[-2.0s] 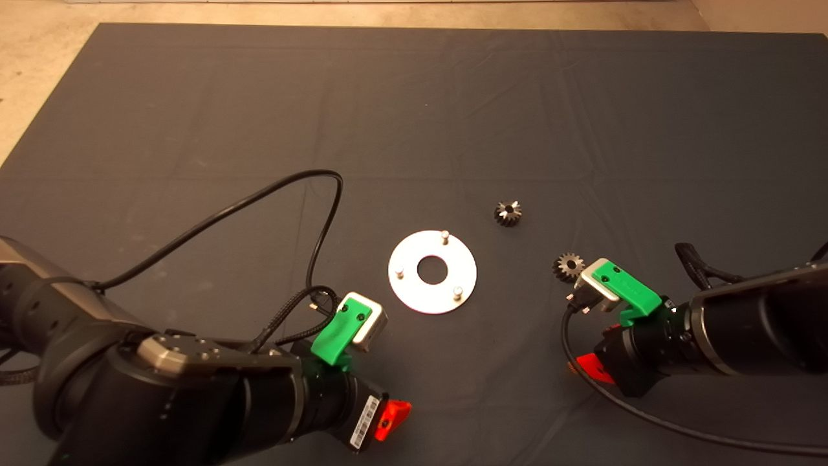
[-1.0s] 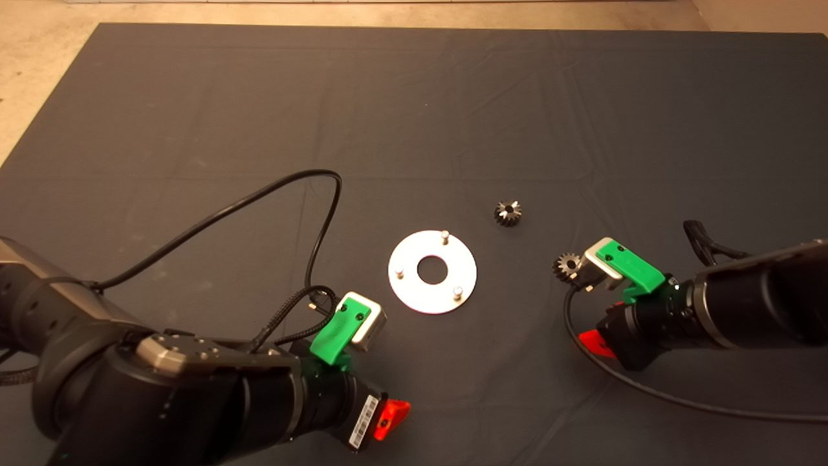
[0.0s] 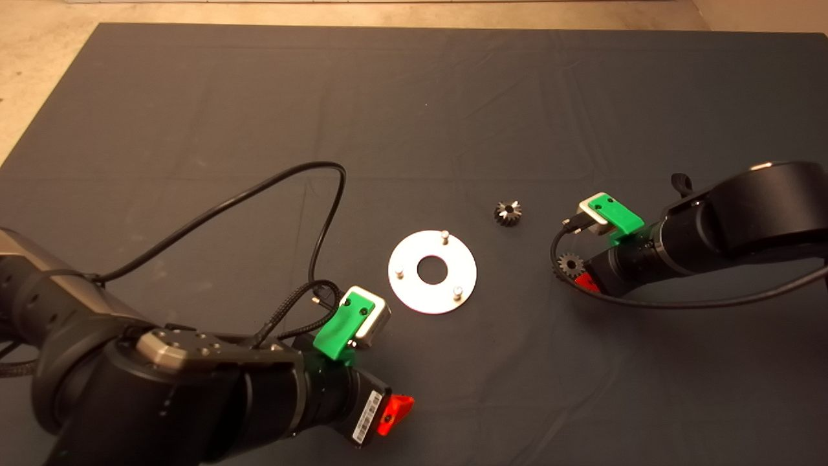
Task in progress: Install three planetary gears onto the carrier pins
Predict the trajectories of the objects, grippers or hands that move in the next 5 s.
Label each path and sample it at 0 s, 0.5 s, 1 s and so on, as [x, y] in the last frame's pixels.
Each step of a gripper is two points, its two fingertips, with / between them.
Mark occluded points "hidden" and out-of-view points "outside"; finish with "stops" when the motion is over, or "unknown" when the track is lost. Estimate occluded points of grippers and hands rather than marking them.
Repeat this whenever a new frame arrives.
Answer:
robot's right gripper: [578, 283]/[610, 266] [581, 274]/[613, 258] [577, 276]/[608, 261] [575, 280]/[606, 265] [558, 277]/[588, 262] [557, 276]/[587, 261] [559, 276]/[589, 260] stops

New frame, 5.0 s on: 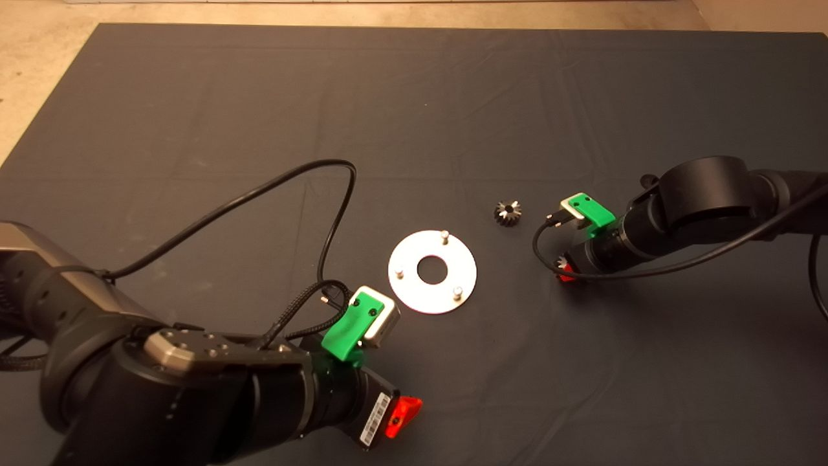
dark metal gear: [571, 267] [571, 267] [571, 267] [571, 267] [571, 267] [572, 266] [569, 223] [516, 254] [479, 275] [469, 290] [464, 287]
robot's right gripper: [565, 275]/[590, 263] [566, 274]/[588, 265] [568, 278]/[584, 270] [568, 278]/[584, 270] [569, 277]/[583, 271] [569, 279]/[582, 273] [577, 216]/[592, 208] [521, 267]/[534, 254] [483, 289]/[495, 274] [471, 306]/[483, 291] [458, 297]/[469, 282]

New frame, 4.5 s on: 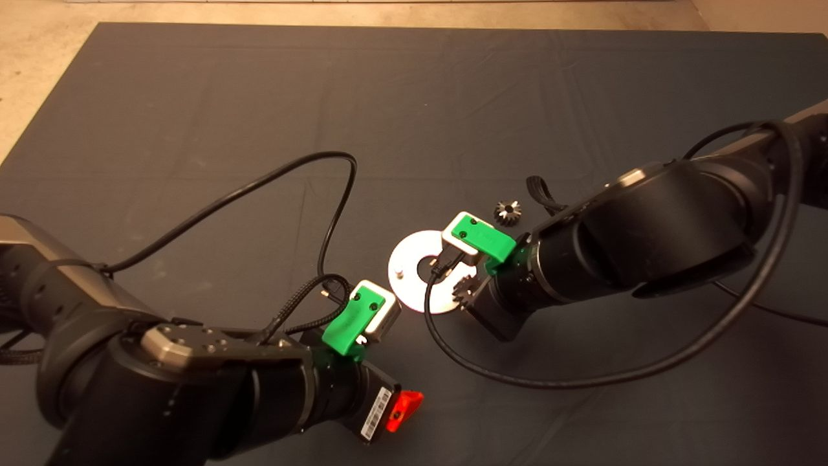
dark metal gear: [470, 290] [464, 287] [459, 285] [454, 282] [454, 282] [454, 283] [455, 284] [457, 285] [460, 284] stops
robot's right gripper: [472, 306]/[483, 291] [458, 297]/[469, 283] [456, 295]/[466, 280] [457, 295]/[465, 280] [458, 294]/[465, 281] [459, 297]/[466, 284] [460, 296]/[466, 283] [461, 298]/[467, 285] [465, 296]/[471, 283] stops

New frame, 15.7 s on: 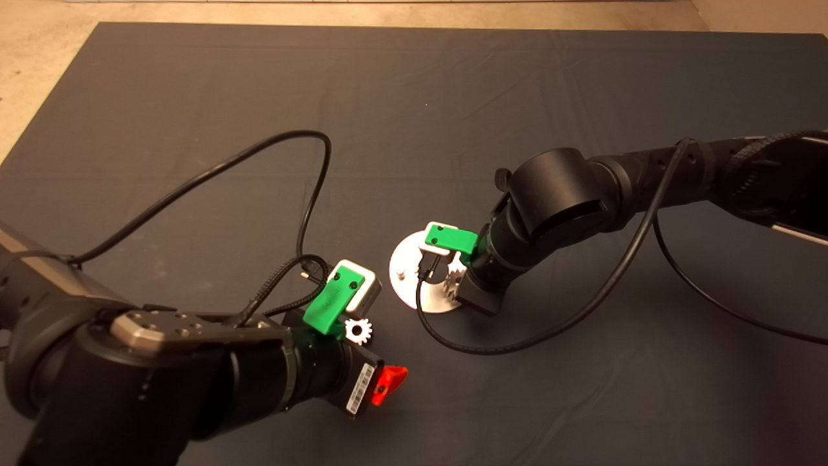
robot's right gripper: [466, 297]/[471, 284] [468, 297]/[473, 284] [469, 297]/[474, 284] [469, 297]/[474, 284] [470, 297]/[475, 284] [470, 298]/[475, 285] [469, 299]/[474, 285] [468, 304]/[473, 290] [468, 306]/[473, 293] [468, 308]/[473, 294] [466, 316]/[474, 295]

